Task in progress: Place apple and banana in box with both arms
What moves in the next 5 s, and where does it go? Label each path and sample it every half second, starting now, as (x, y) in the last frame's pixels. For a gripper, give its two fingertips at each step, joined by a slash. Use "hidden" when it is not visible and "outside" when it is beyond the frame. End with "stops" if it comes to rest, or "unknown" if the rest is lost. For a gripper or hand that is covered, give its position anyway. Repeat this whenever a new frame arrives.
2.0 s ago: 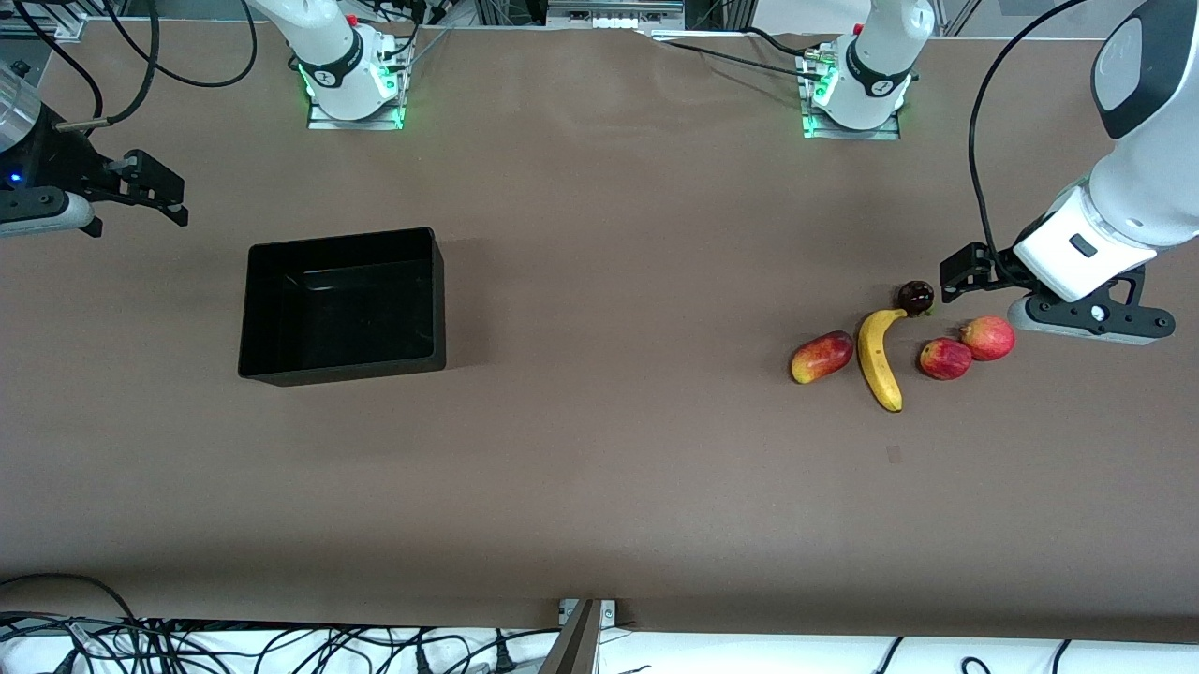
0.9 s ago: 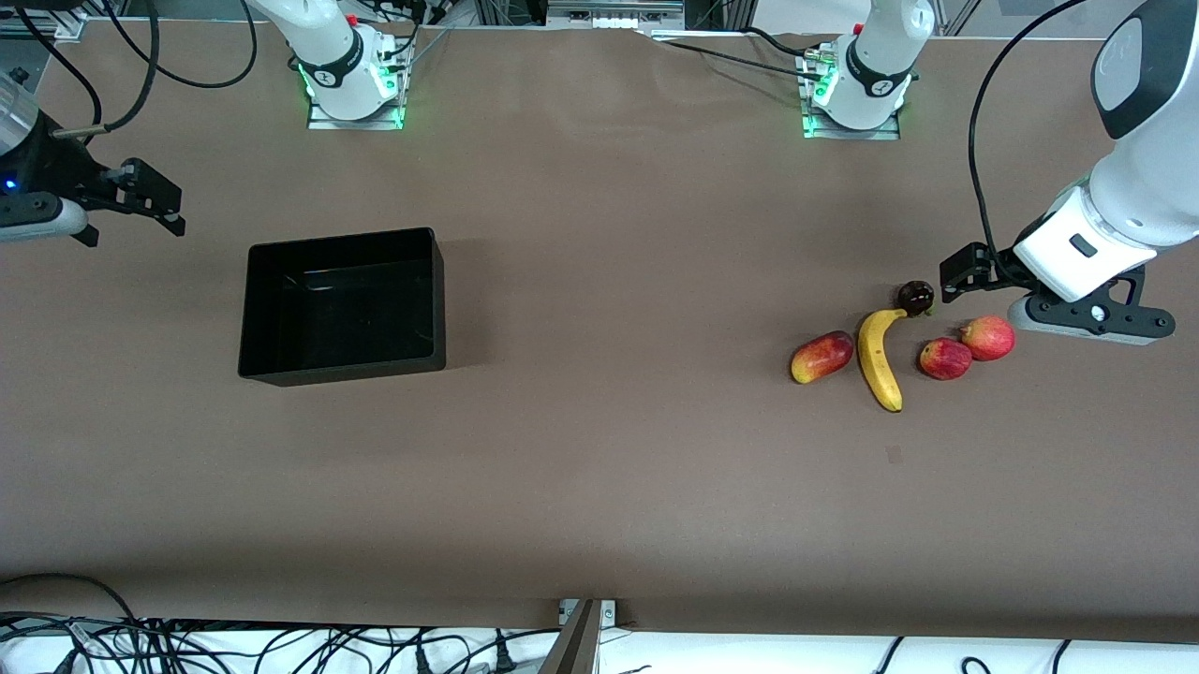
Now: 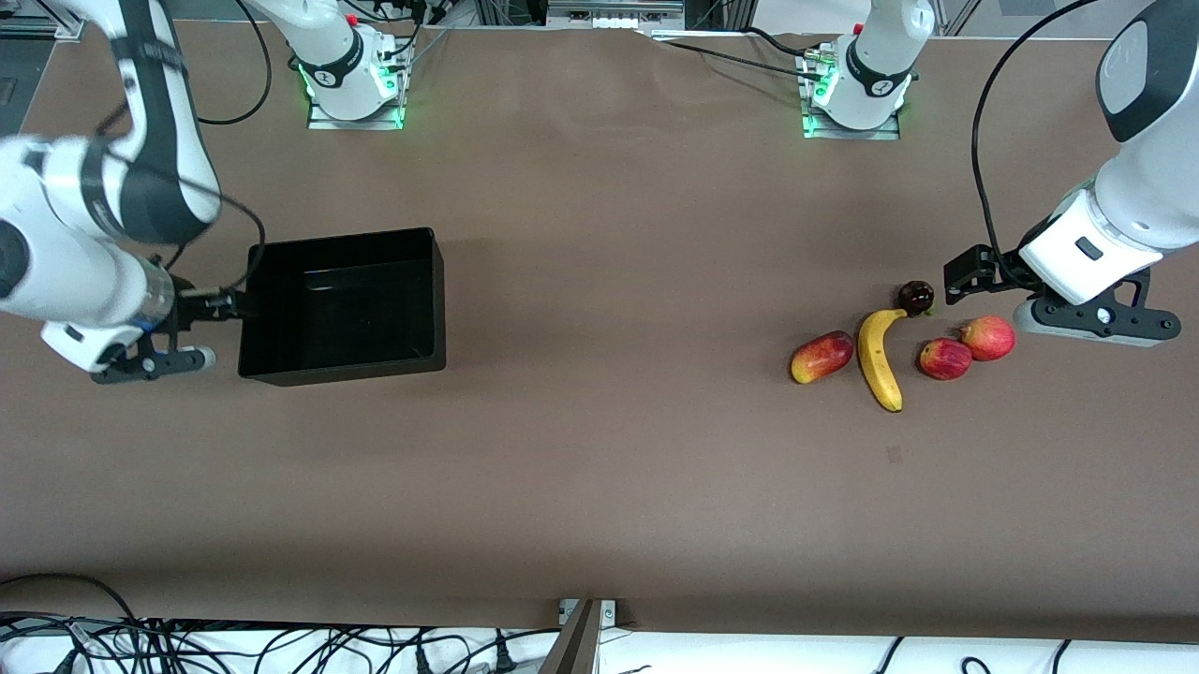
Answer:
black box: (343, 305) (343, 305) (343, 305) (344, 307) (384, 338) (524, 350) (632, 326) (652, 312) stops
robot's left gripper: (951, 298)/(1025, 307) (950, 299)/(1024, 308) (950, 300)/(1024, 309) (953, 309)/(1026, 317) (958, 311)/(1031, 319) (957, 312)/(1030, 319) (959, 312)/(1032, 320) (955, 312)/(1026, 320) (966, 321)/(1035, 326) (955, 338)/(1016, 345) (937, 353)/(986, 366)
robot's right gripper: (191, 328)/(253, 319) (223, 326)/(274, 323) (247, 307)/(274, 305) (251, 303)/(254, 303) (291, 327)/(294, 327) (425, 331)/(428, 331) (541, 306)/(544, 306) (565, 295)/(568, 294) (538, 319)/(564, 318) (394, 355)/(455, 355) (215, 277)/(284, 273)

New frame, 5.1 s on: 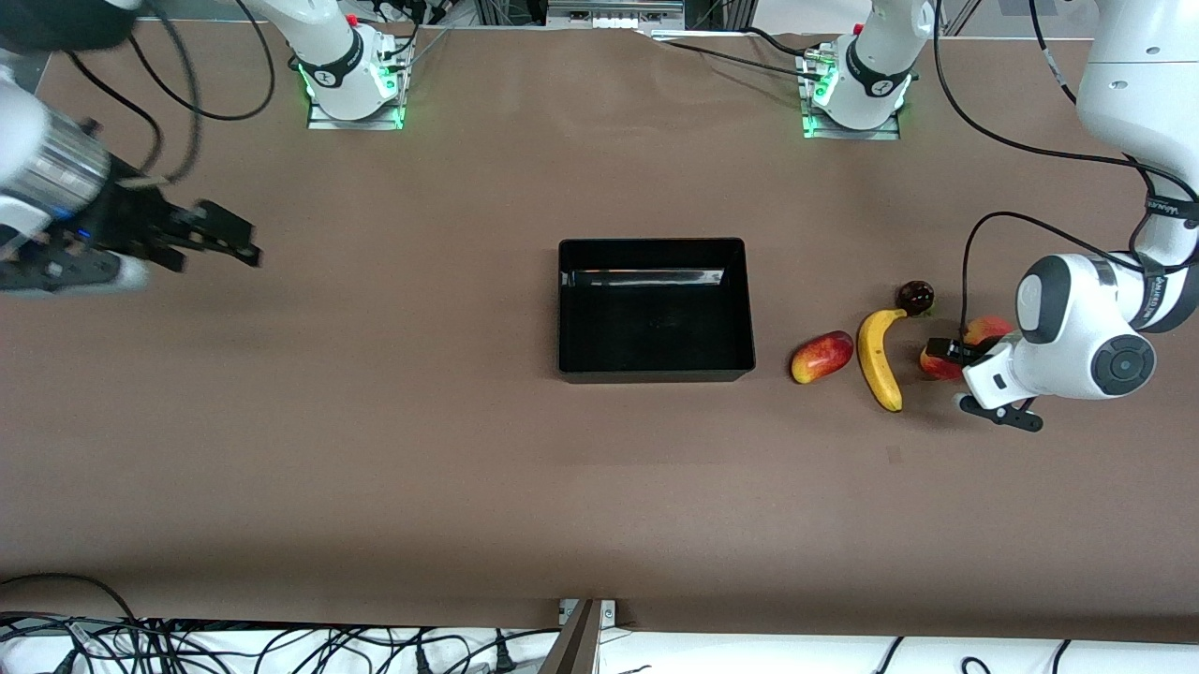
red apple: (944, 359) (946, 358) (954, 352) hidden hidden (669, 301) stops
yellow banana: (877, 358) (877, 358) (877, 358) (877, 358) (877, 358) (877, 358) (877, 358) (876, 357) (851, 349) (827, 341) (803, 333)
robot's left gripper: (931, 350)/(979, 364) (923, 345)/(967, 360) (936, 334)/(970, 351) (761, 290)/(791, 310) (640, 279)/(674, 295) (722, 286)/(774, 299) (860, 311)/(911, 325) (855, 329)/(899, 348) (866, 329)/(888, 341) (874, 321)/(890, 330) (813, 289)/(831, 302)
robot's right gripper: (184, 263)/(253, 259) (114, 206)/(187, 201) (120, 205)/(196, 200) (112, 209)/(192, 204) stops

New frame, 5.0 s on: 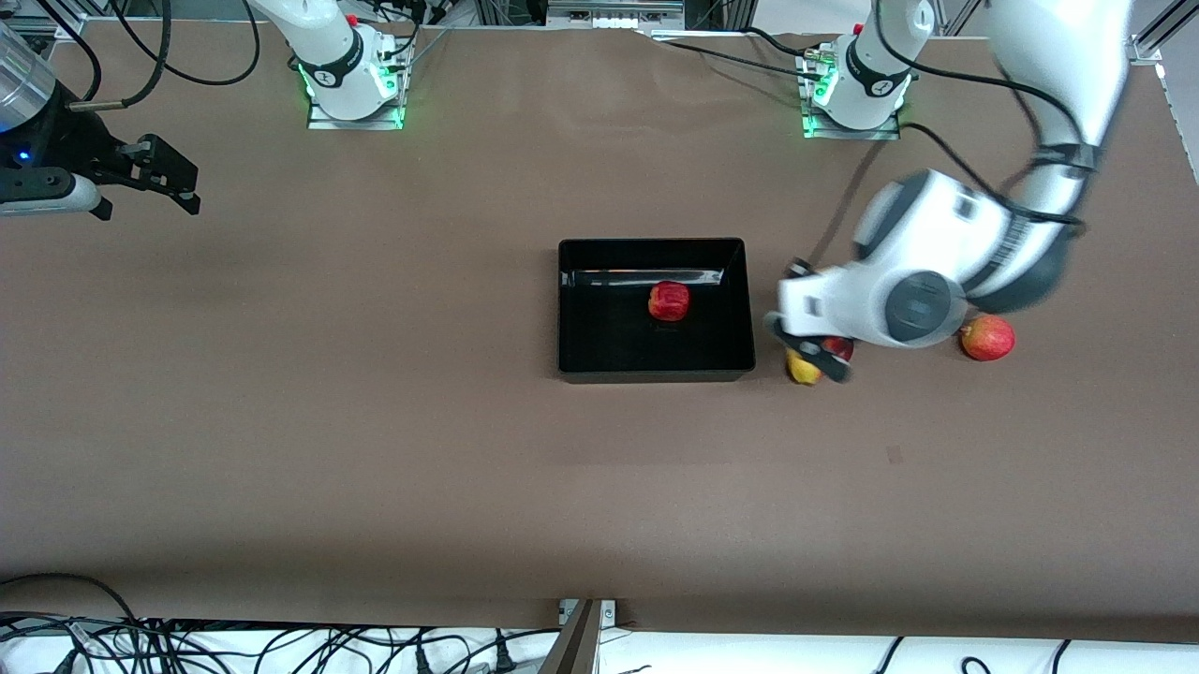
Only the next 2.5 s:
yellow banana: (802, 333) (736, 316) (711, 315) stops
robot's left gripper: (809, 287)/(826, 300) (707, 231)/(725, 244) (730, 245)/(779, 272) (852, 300)/(917, 318) (939, 342)/(1013, 345) (961, 275)/(1033, 273)

